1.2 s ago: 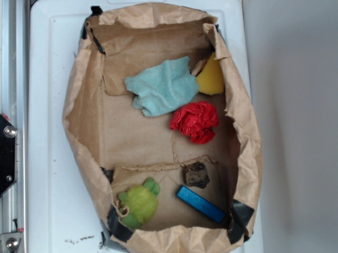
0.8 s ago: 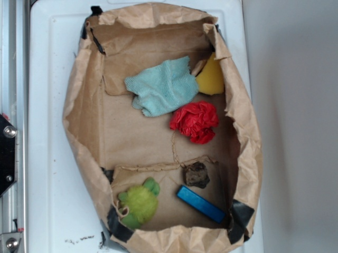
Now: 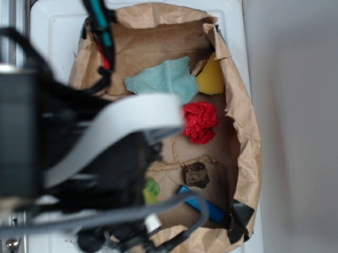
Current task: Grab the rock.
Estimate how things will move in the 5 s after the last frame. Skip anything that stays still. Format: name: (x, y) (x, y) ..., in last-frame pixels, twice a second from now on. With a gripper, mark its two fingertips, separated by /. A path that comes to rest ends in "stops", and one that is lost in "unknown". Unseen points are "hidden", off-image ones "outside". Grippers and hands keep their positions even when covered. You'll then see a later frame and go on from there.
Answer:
blue rectangular block: (201, 204) (201, 204) (201, 204) (201, 204) (201, 204) (201, 204) (201, 204) (201, 204) (200, 204) (197, 205) (184, 207)
red crumpled paper: (194, 122) hidden hidden hidden (194, 122) (194, 122) (194, 122) (194, 122) (196, 122) (200, 123) (204, 118)
robot's right gripper: (130, 142)/(162, 211) (192, 127)/(231, 171) (201, 116)/(241, 155) (202, 116)/(242, 155) (194, 127)/(226, 166) (202, 142)/(236, 178) (211, 155)/(248, 191) (213, 163)/(251, 198) (219, 168)/(256, 202) (220, 173)/(249, 203) (224, 168)/(245, 197)

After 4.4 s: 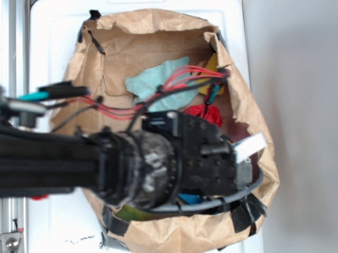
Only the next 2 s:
blue rectangular block: (199, 204) (186, 207) (178, 208) stops
red crumpled paper: (200, 124) (204, 119) (206, 115) hidden hidden
robot's right gripper: (217, 172)/(249, 205) (224, 169)/(246, 197) (220, 150)/(233, 184) (218, 130)/(227, 168) (215, 121)/(222, 162)

